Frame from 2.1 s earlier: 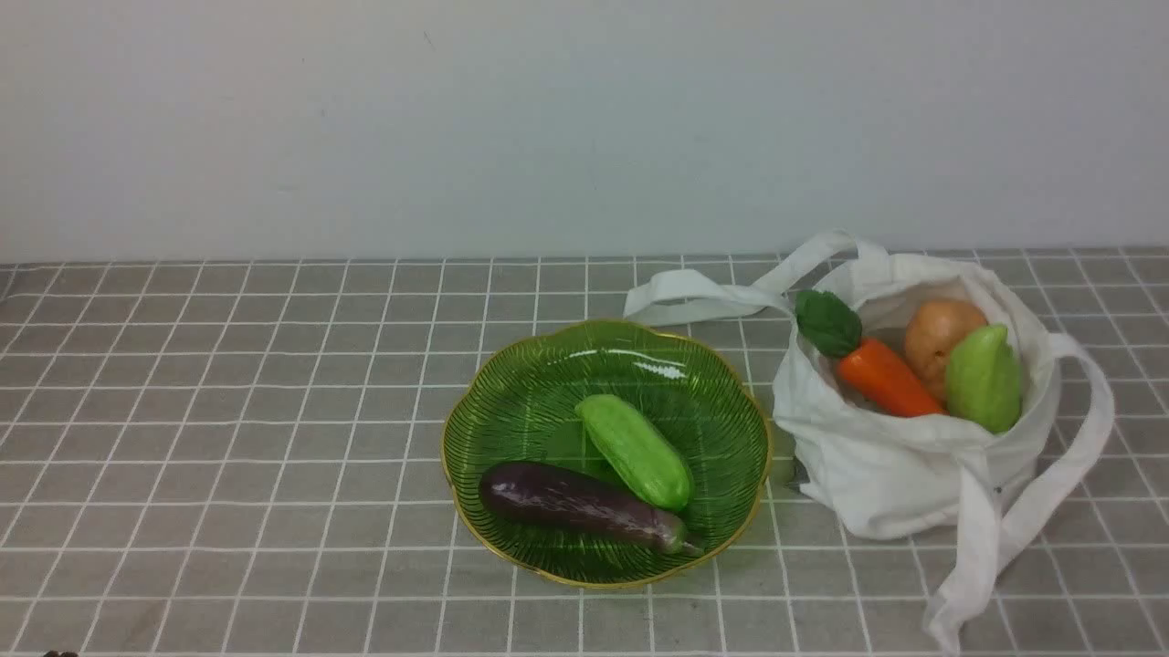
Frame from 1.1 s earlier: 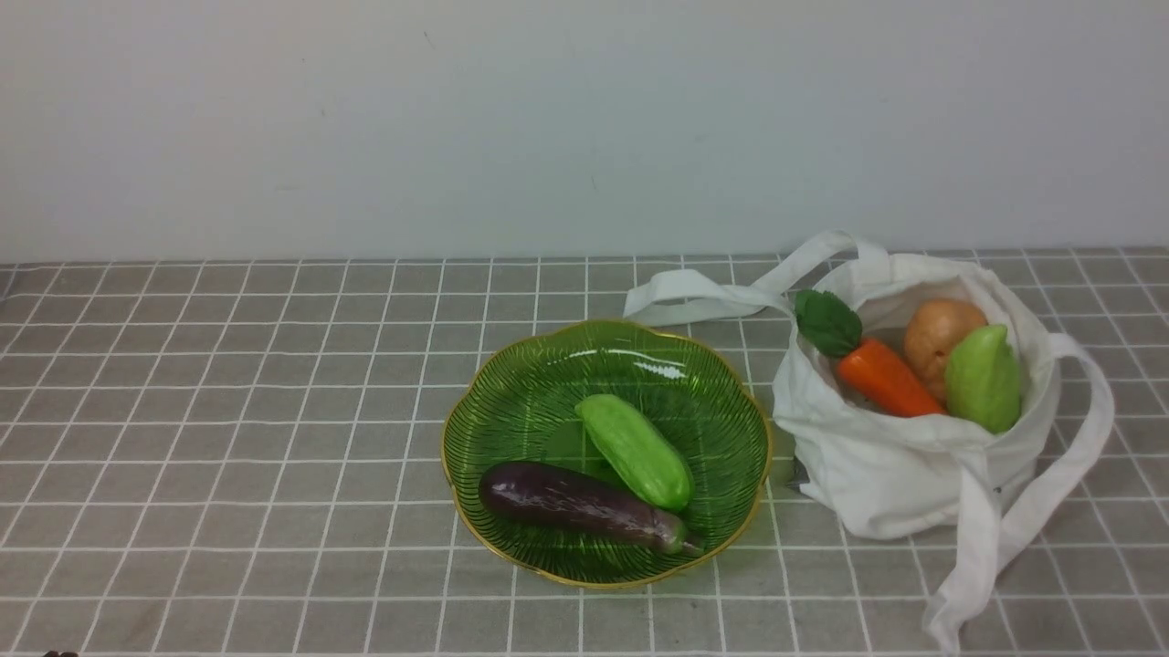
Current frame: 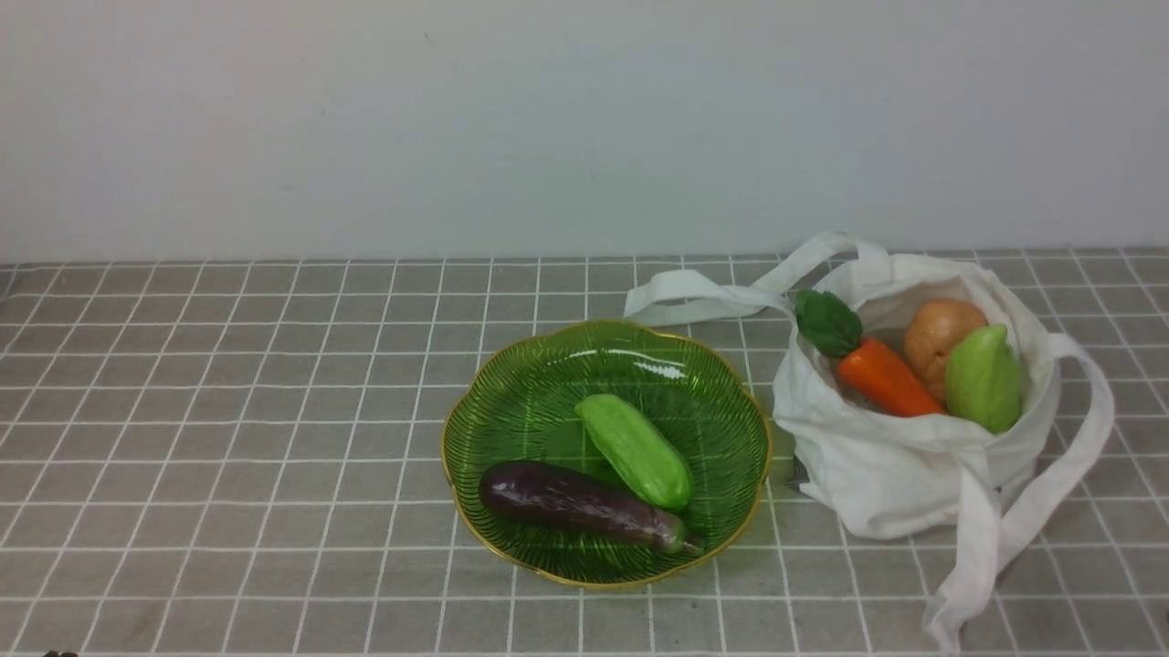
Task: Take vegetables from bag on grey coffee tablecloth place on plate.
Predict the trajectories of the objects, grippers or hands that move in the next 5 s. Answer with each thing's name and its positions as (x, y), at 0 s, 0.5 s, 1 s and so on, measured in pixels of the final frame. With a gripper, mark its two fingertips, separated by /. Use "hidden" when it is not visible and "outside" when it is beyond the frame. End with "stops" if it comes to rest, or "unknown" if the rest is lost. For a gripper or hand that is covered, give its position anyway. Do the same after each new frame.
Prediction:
orange carrot with green leaves: (871, 361) (871, 361) (871, 361) (871, 361) (872, 362) (878, 344) (900, 242) (922, 139) (710, 285) (592, 396) (605, 433)
green cucumber: (636, 451) (636, 451) (636, 451) (636, 451) (636, 451) (636, 451) (636, 451) (636, 451) (641, 451) (654, 443) (665, 434)
robot's right gripper: outside outside (1072, 353)/(1073, 353) (866, 343)/(890, 336) (870, 355)/(915, 335) (859, 394)/(916, 369) (866, 408)/(896, 391) (885, 156)/(928, 144) (585, 304)/(621, 294) (542, 405)/(615, 384) (579, 255)/(635, 237)

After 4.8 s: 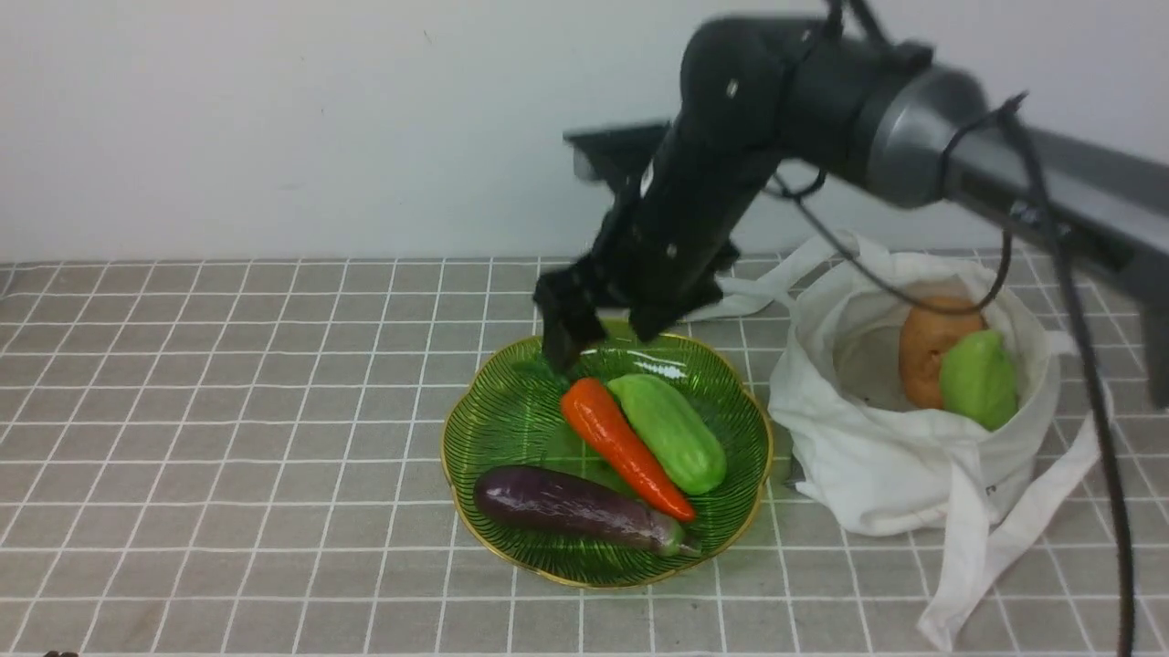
robot's right gripper: (556, 363)/(634, 338) (706, 10)/(710, 8) (1159, 251)/(1159, 251) outside outside (1160, 578)/(1160, 578) outside outside outside stops

